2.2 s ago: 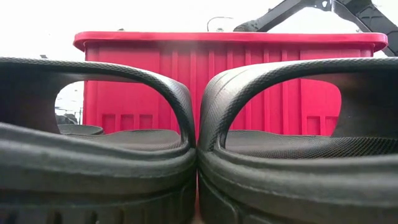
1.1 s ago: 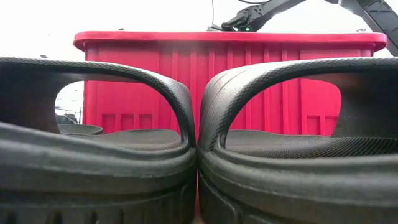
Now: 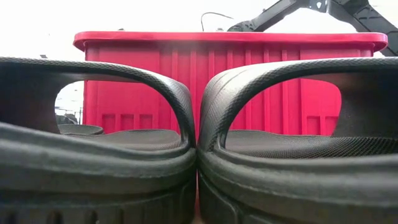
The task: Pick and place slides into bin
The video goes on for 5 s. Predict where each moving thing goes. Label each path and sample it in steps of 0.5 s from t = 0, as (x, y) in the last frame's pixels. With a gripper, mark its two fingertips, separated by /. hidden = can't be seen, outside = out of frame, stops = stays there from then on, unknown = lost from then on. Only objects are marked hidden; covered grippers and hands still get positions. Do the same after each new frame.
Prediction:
black slide sandal: (305, 146) (305, 146) (305, 146) (305, 146) (305, 146) (305, 146) (305, 146) (305, 146) (305, 146) (305, 94) (305, 28)
robot's left gripper: outside outside outside outside outside outside outside (274, 52)/outside (287, 114)/(328, 29) (315, 88)/(323, 73) outside
robot's right gripper: (208, 118)/(208, 118) (208, 99)/(208, 99) outside outside outside outside outside outside outside outside outside

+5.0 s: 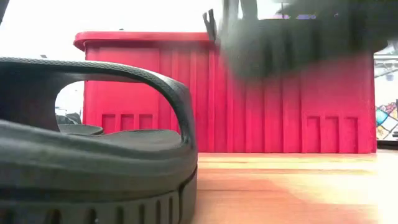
black slide sandal: (305, 28) hidden hidden (149, 0) hidden hidden hidden hidden hidden hidden hidden
robot's left gripper: outside outside outside outside (174, 40)/(174, 40) (176, 71)/(176, 71) (176, 82)/(176, 82) (176, 98)/(176, 98) (177, 98)/(177, 98) (178, 102)/(178, 102) (180, 102)/(181, 100)
robot's right gripper: outside outside outside outside (312, 10)/(312, 11) (309, 13)/(308, 13) (309, 4)/(308, 5) stops

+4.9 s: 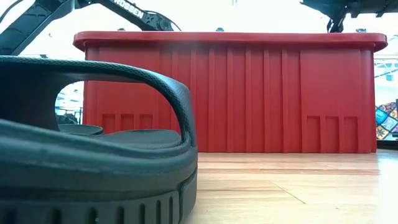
robot's left gripper: (180, 103)/(180, 102) (179, 105)/(181, 96) (180, 56)/(176, 50) outside outside outside outside outside outside outside outside
robot's right gripper: (309, 1)/(309, 2) (309, 1)/(309, 2) (309, 1)/(309, 2) outside outside outside outside outside outside outside/(158, 36) (163, 80)/(165, 132)

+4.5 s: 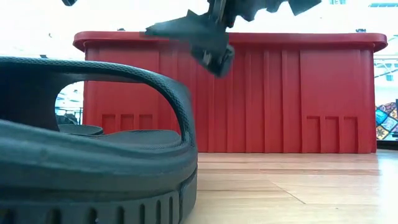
black slide sandal: (92, 146) (94, 151) (108, 104) (169, 17) (247, 10) (281, 36) (291, 62) hidden hidden hidden hidden
robot's right gripper: outside/(158, 36) (163, 80)/(165, 132) (152, 74)/(152, 78) outside outside (293, 16)/(293, 16) (288, 44)/(288, 44) (300, 64)/(300, 64) (310, 87)/(310, 87) (304, 98)/(301, 100) (302, 90)/(299, 92)

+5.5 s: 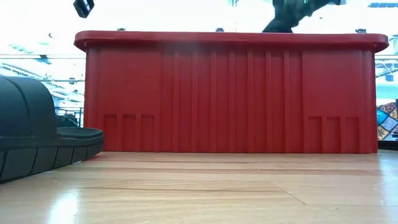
robot's left gripper: outside outside outside outside outside (11, 54)/outside (2, 105)/outside outside outside outside outside
robot's right gripper: (265, 36)/(265, 40) outside outside outside outside outside outside outside outside outside outside

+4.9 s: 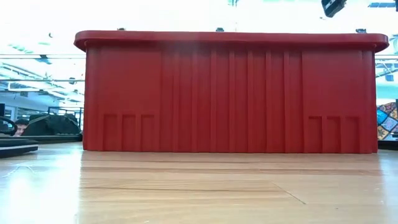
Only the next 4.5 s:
robot's left gripper: outside outside (224, 35)/(224, 35) (249, 67)/(249, 67) (253, 83)/(253, 83) (262, 92)/(262, 91) (261, 74)/(261, 74) outside outside outside
robot's right gripper: outside outside (305, 14)/(305, 14) (302, 27)/(302, 27) (301, 22)/(301, 22) (301, 21)/(301, 21) (303, 19)/(303, 19) (304, 17)/(304, 17) (302, 20)/(302, 20) (308, 1)/(308, 1)

